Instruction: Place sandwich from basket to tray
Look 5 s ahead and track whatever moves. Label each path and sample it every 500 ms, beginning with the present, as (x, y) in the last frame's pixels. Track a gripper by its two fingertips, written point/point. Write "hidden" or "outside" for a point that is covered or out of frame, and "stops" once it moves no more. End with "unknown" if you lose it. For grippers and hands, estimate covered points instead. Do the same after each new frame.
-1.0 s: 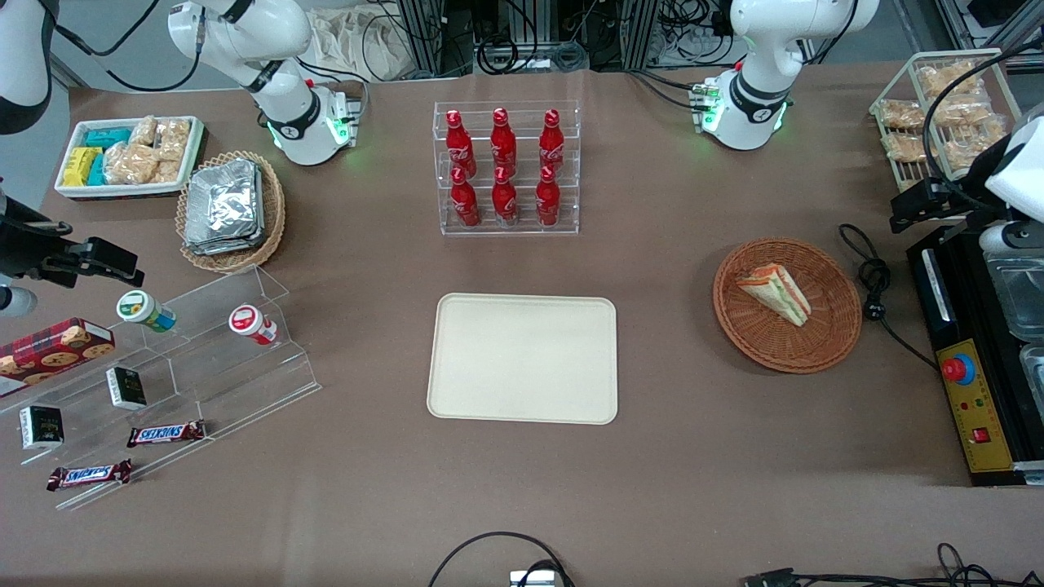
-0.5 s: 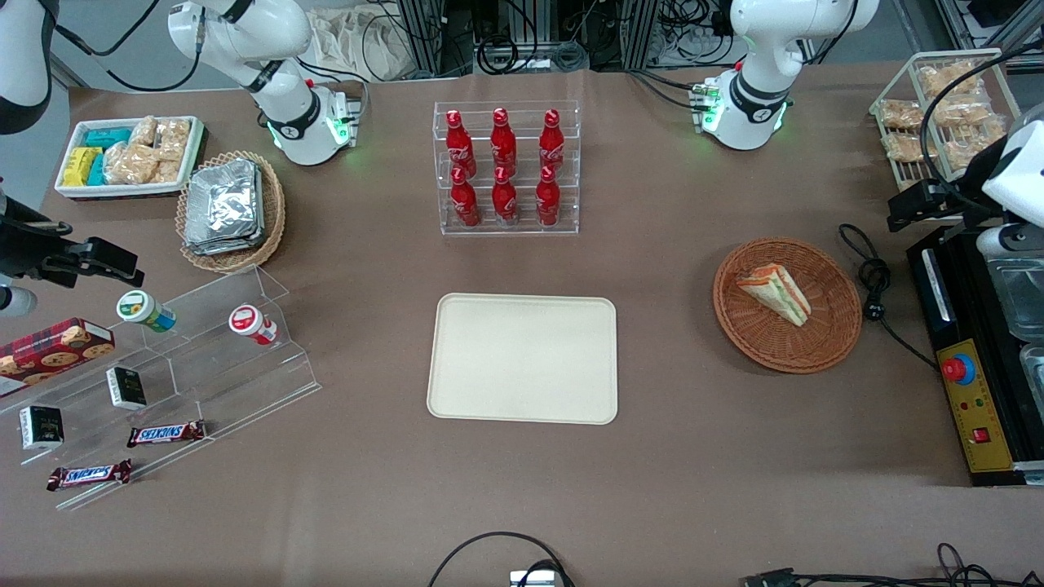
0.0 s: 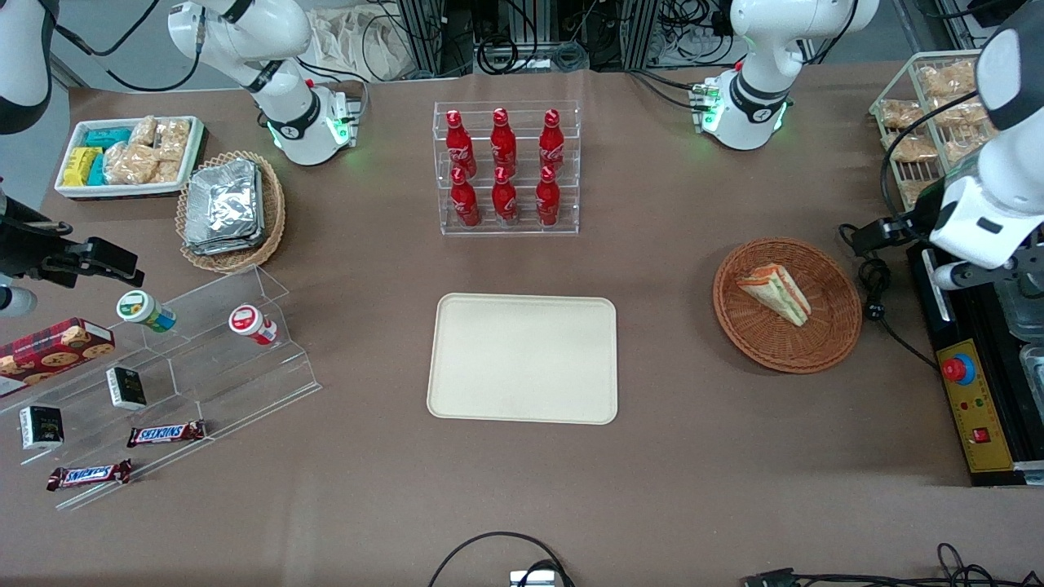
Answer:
triangular sandwich: (777, 293) (777, 293) (777, 293) (777, 293) (777, 293) (777, 293) (777, 293) (781, 292) (790, 290) (799, 288) (769, 293)
gripper: (858, 250)/(918, 235) (828, 267)/(877, 246) (807, 280)/(848, 255) (790, 287)/(825, 262) (773, 296)/(803, 268) (762, 301)/(789, 273) (759, 301)/(785, 273) (763, 295)/(776, 282) (768, 290)/(777, 281) (791, 272)/(800, 268) (764, 270)/(775, 270)

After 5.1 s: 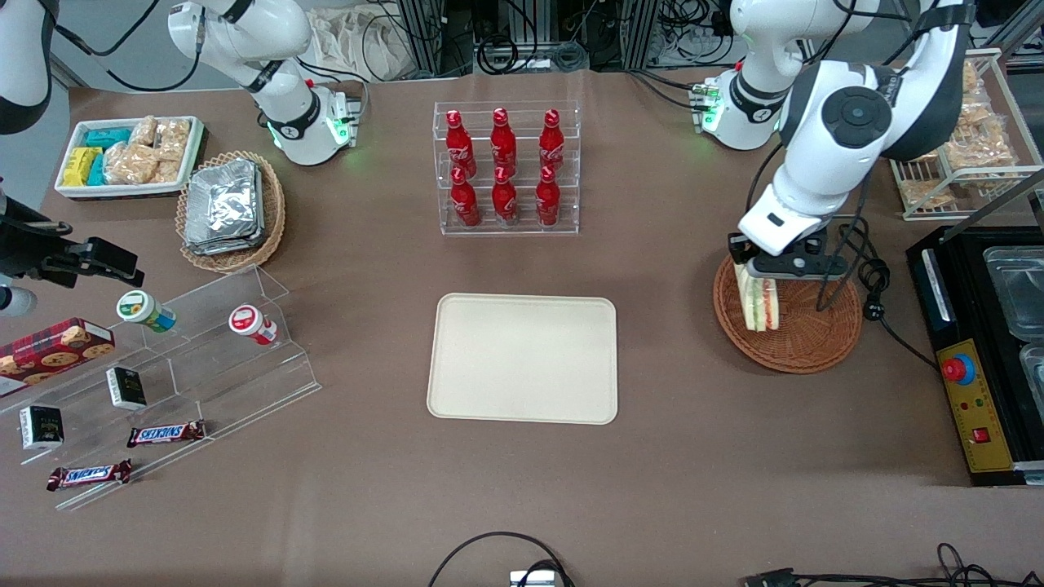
triangular sandwich: (757, 295) (699, 308) (659, 321) (619, 335) (596, 341) (589, 341) stops
gripper: (751, 271)/(762, 271) (697, 281)/(708, 283) (648, 293)/(658, 296) (611, 309)/(621, 311) (589, 324)/(598, 326) (583, 327)/(590, 328) (571, 326)/(600, 330) (584, 345)/(630, 343) (666, 350)/(720, 337) (722, 338)/(779, 320) (804, 304)/(866, 292)

